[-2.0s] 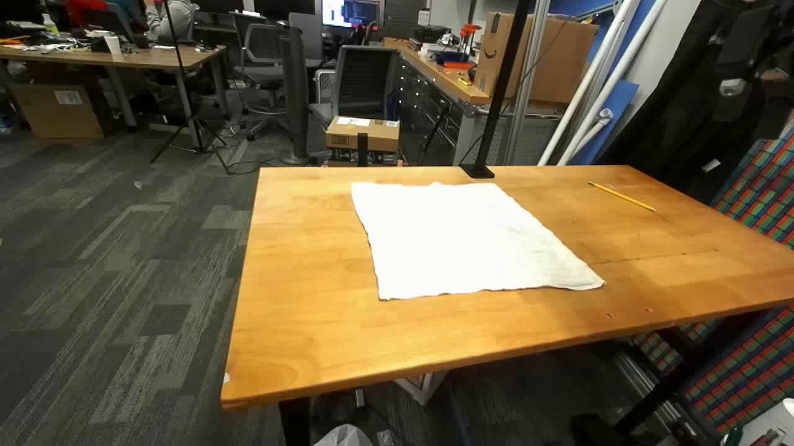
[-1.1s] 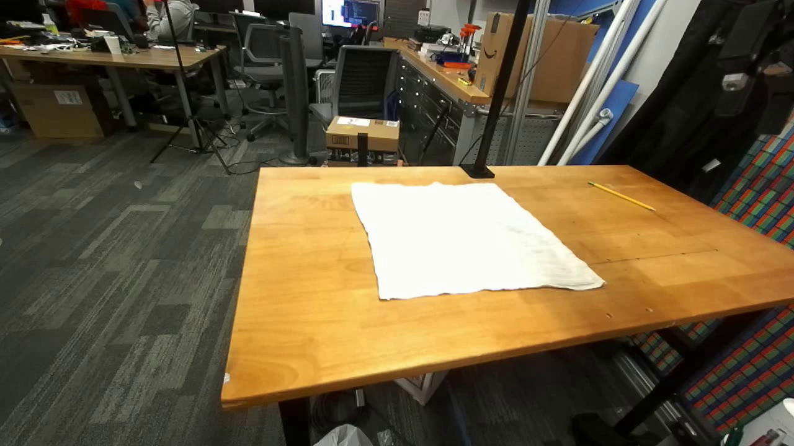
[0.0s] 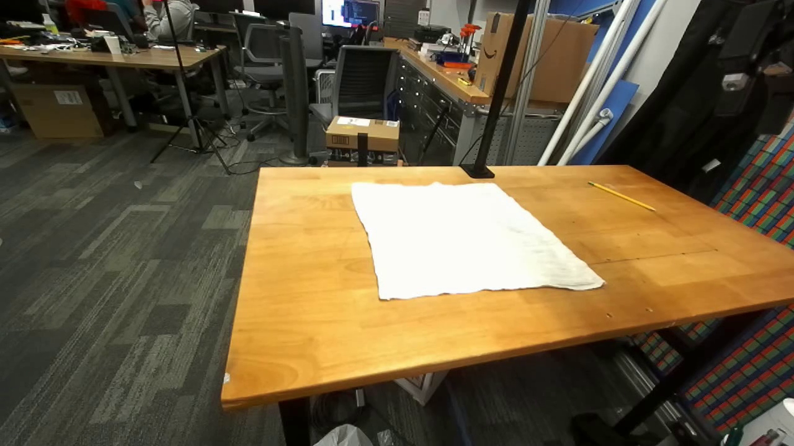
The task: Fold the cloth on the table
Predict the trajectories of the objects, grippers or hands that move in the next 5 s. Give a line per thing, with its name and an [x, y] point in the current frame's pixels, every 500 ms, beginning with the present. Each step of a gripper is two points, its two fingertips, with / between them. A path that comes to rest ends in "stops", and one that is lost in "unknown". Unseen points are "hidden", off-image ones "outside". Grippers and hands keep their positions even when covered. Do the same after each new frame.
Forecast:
gripper: [769, 134]/[730, 118] [769, 134]/[730, 118] [762, 140]/[725, 123] [685, 150]/[649, 127] [611, 184]/[569, 167] [610, 236]/[557, 231] [617, 245]/[561, 235] [614, 248]/[562, 227] [617, 266]/[564, 252] [627, 268]/[575, 255] [615, 262]/[567, 250]

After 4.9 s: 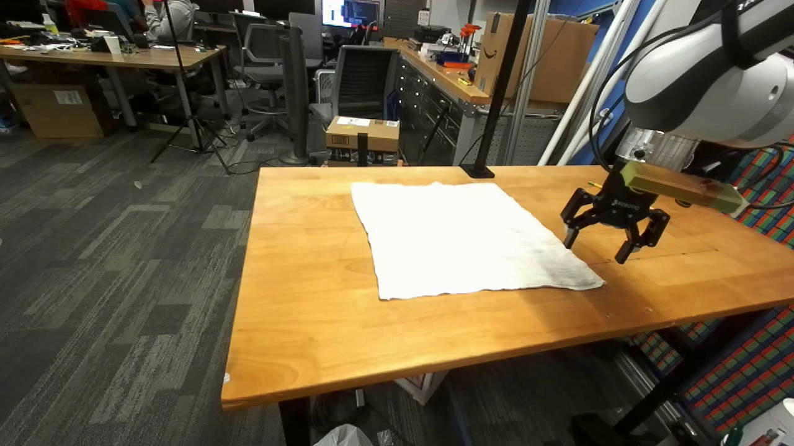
white cloth: [458, 239] [458, 239] [459, 240] [462, 243] [465, 245] [463, 243] [448, 239] [440, 230] [432, 219] [421, 209] [414, 215]
gripper: [617, 261]/[569, 249] [606, 276]/[560, 263] [602, 278]/[566, 268] [587, 274]/[577, 271] [585, 275]/[583, 274] [586, 255]/[584, 254] [555, 212]/[553, 211] [501, 171]/[499, 171] [464, 155]/[463, 155] [422, 139]/[421, 139] [398, 136]/[395, 134]

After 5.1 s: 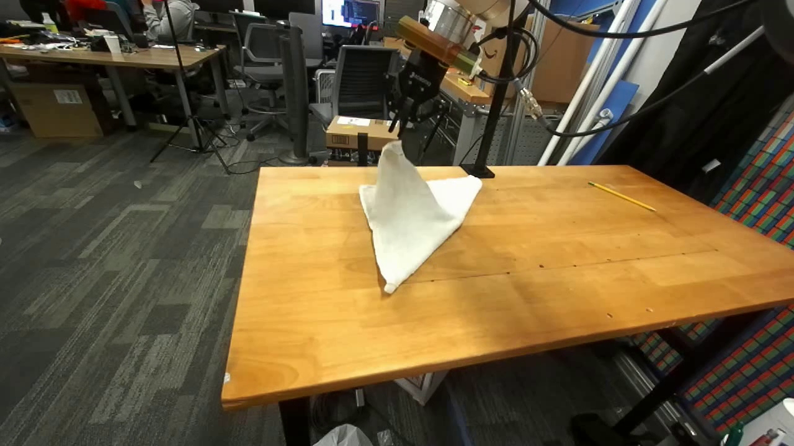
gripper: [399, 137]/[393, 133] [416, 138]/[387, 123] [453, 143]/[418, 127] [490, 131]/[453, 124] [491, 137]/[454, 134] [504, 155]/[469, 149] [503, 169]/[469, 161] [493, 174]/[459, 163] [498, 178]/[466, 166] [495, 181]/[464, 169] [493, 190]/[461, 179]

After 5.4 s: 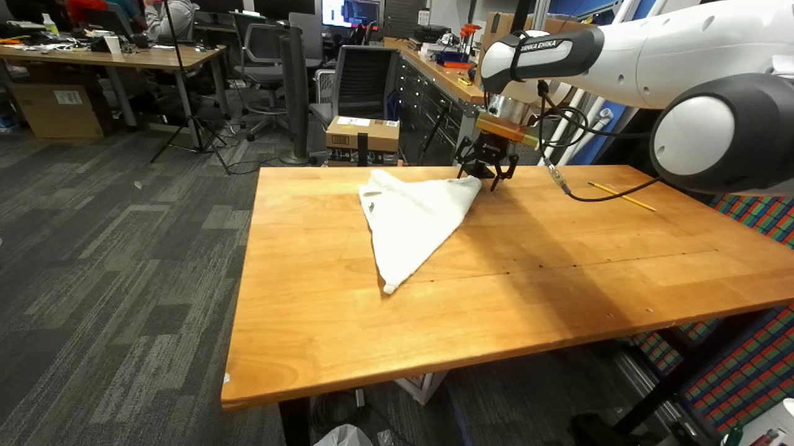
white cloth: [413, 219] [413, 219] [413, 219] [415, 217] [416, 212] [412, 210] [408, 216] [405, 236] [401, 247] stops
gripper: [492, 191]/[461, 180] [484, 191]/[467, 185] [476, 188]/[475, 188] [475, 171]/[474, 171] [457, 141]/[456, 141] [436, 145]/[435, 145] [435, 161]/[434, 160] [423, 187]/[421, 186] [445, 208]/[409, 193] [463, 206]/[408, 180] [466, 206]/[414, 176]

